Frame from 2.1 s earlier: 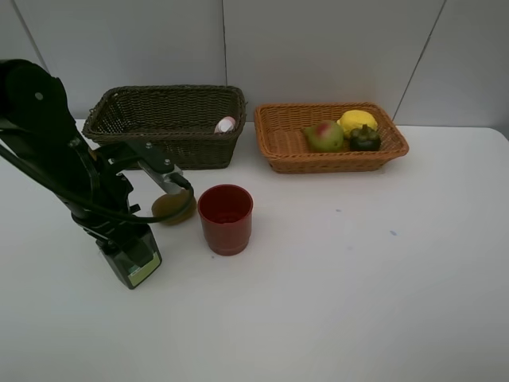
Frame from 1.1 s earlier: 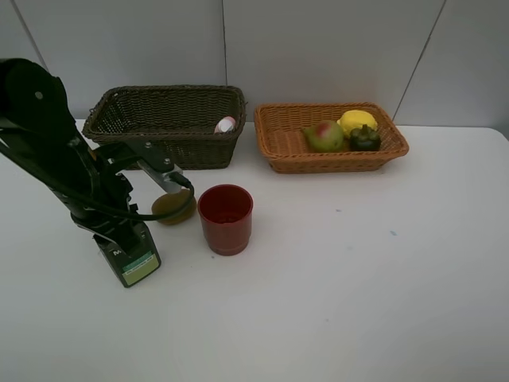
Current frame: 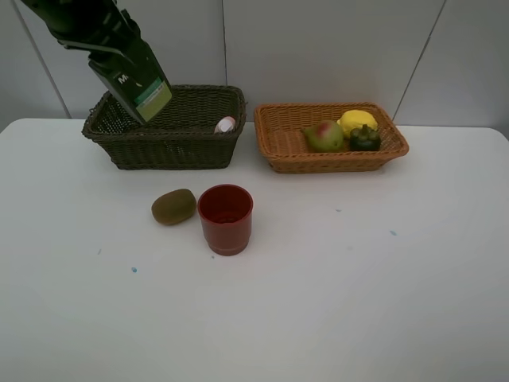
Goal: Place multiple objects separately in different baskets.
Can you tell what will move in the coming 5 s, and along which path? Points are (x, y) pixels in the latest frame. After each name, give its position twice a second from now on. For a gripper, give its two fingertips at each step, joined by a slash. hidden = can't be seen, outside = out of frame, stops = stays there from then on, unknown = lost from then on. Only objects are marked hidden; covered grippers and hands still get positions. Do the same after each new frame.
dark green pump bottle: (128, 75) (139, 56) (148, 76) (141, 98) (132, 114) (132, 115) (133, 116) (141, 116) (146, 116) stops
robot gripper: (143, 70)/(111, 68) (155, 53)/(122, 53) (160, 70)/(131, 72) (153, 92)/(125, 94) (146, 109)/(116, 112) (146, 110)/(116, 113) (151, 111)/(114, 114) (160, 115)/(113, 118) (160, 115)/(114, 118) (152, 77)/(106, 80) (159, 73)/(113, 59)

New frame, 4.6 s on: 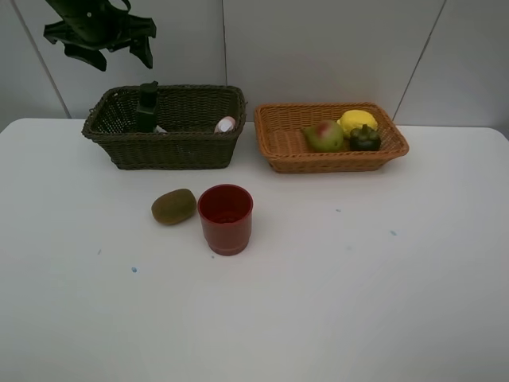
brown kiwi: (174, 206) (174, 206) (174, 206) (174, 206) (174, 206) (174, 206) (174, 206) (174, 206) (173, 209) (172, 204) (169, 164)
robot gripper: (150, 67)/(103, 70) (161, 74)/(115, 56) (169, 125)/(137, 97) (171, 190)/(158, 160) (172, 214)/(165, 183) (174, 220)/(169, 189) (177, 228)/(169, 195) (177, 230)/(169, 197) (173, 229)/(168, 201) (172, 225)/(167, 196) (166, 189)/(163, 155)

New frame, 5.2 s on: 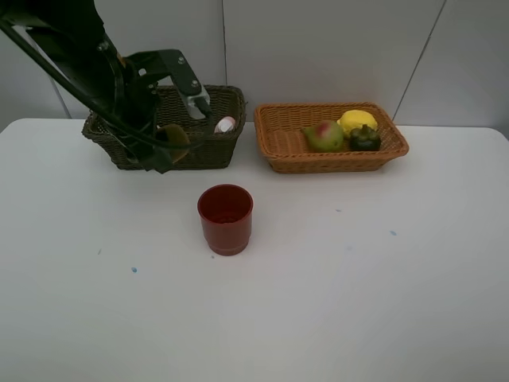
brown kiwi: (168, 145) (215, 86) (278, 46) (290, 103) (291, 127) (291, 132) (291, 136) stops
robot gripper: (164, 171)/(161, 135) (217, 112)/(208, 79) (288, 65)/(273, 41) (297, 120)/(284, 98) (298, 143)/(286, 121) (301, 139)/(286, 121) (307, 132)/(288, 118) (308, 130)/(288, 117) (306, 134)/(287, 119) (298, 140)/(283, 117) (291, 119)/(273, 94)

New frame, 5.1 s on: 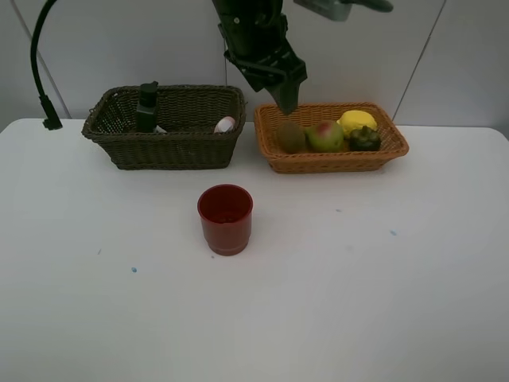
red plastic cup: (226, 219) (226, 219) (226, 219) (226, 219) (226, 219) (226, 219) (224, 221) (222, 223) (218, 210) (205, 156) (189, 99)
robot gripper: (289, 113)/(270, 88) (252, 161)/(238, 131) (239, 194)/(229, 166) (229, 214)/(221, 187) (226, 221)/(219, 194) (225, 223)/(219, 198) (222, 220)/(216, 203) (218, 217)/(213, 206) (213, 204)/(208, 193) (198, 152)/(191, 142) (180, 98)/(172, 91)

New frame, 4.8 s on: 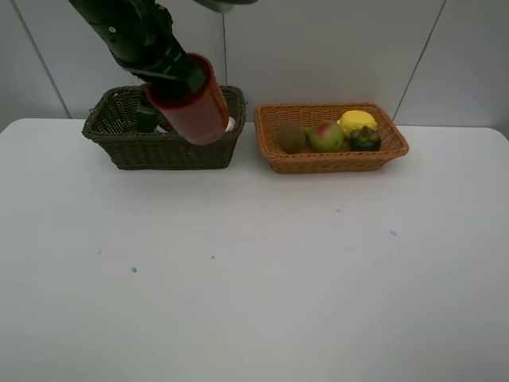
red plastic cup: (189, 99) (188, 99) (187, 99) (186, 102) (188, 119) stops
robot gripper: (180, 96)/(172, 89) (180, 101)/(172, 95) (180, 105)/(172, 102) (180, 112)/(172, 110) (182, 127)/(174, 125) (182, 127)/(174, 125) (194, 127)/(162, 131) (186, 113)/(151, 116) (178, 100)/(139, 101) (161, 68)/(113, 63) (85, 28)/(34, 19)

